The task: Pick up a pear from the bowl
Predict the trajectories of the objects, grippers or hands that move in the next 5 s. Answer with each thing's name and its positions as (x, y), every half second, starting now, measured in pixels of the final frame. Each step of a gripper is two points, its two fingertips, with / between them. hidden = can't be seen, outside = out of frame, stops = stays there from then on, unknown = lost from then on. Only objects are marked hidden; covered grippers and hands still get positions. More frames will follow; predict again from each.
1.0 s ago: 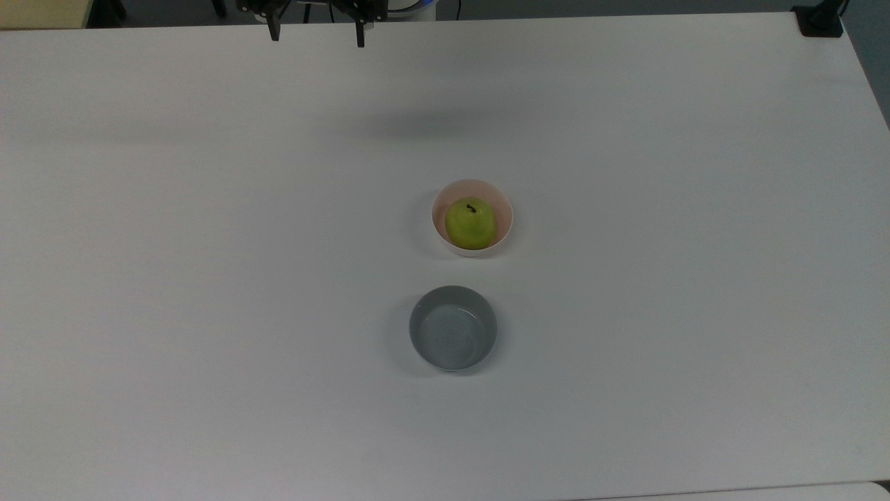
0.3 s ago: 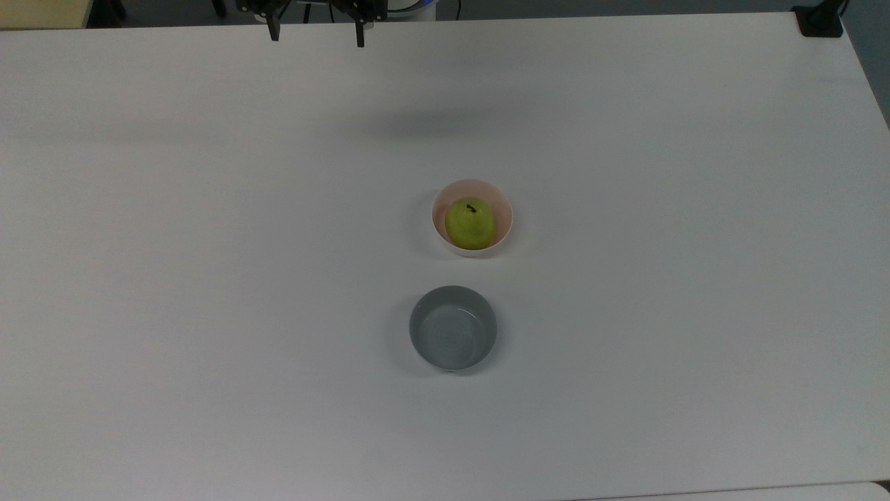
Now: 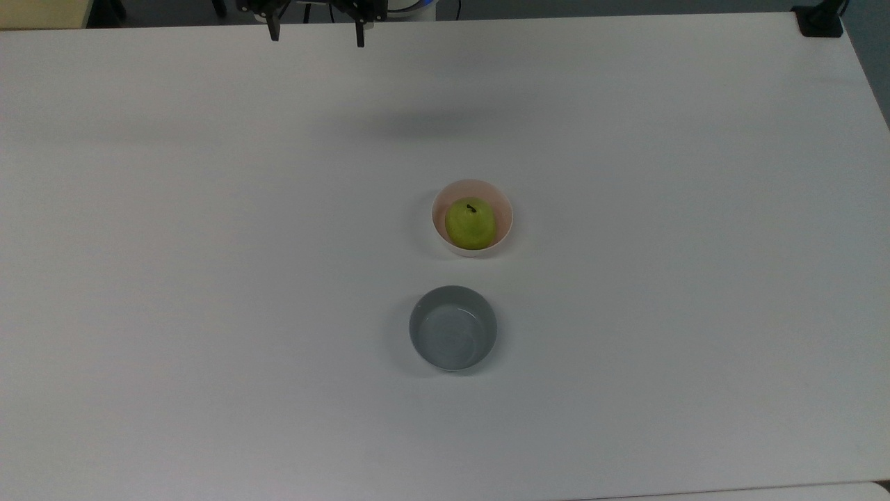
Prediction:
green pear: (470, 223) (470, 223) (470, 223) (470, 223) (470, 223) (470, 223) (470, 223) (473, 223) (477, 223) (477, 223) (478, 196)
black two-finger gripper: (275, 39)/(362, 46) (332, 44)/(417, 43) (415, 65)/(496, 53) (433, 121)/(507, 108) (439, 174)/(506, 161) (446, 200)/(508, 188) (451, 214)/(505, 203) (452, 221)/(502, 210) (453, 225)/(499, 216) (453, 225)/(499, 216) (454, 196)/(502, 186)

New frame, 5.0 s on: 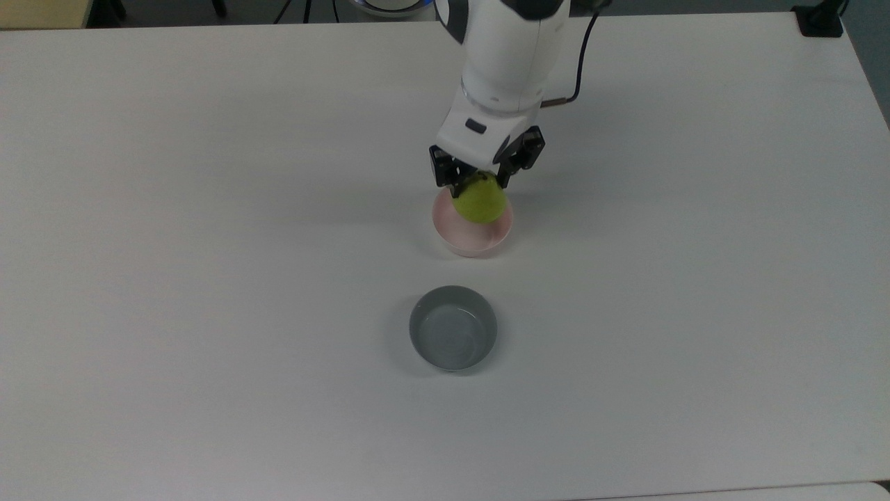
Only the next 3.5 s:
green pear: (478, 196) (458, 166) (344, 174) (312, 202) (307, 229) (306, 241) stops
black two-finger gripper: (455, 196)/(502, 186) (433, 166)/(485, 156) (317, 171)/(371, 167) (284, 198)/(337, 196) (279, 225)/(331, 224) (277, 236)/(330, 234) (264, 219)/(337, 220) (277, 173)/(353, 175)

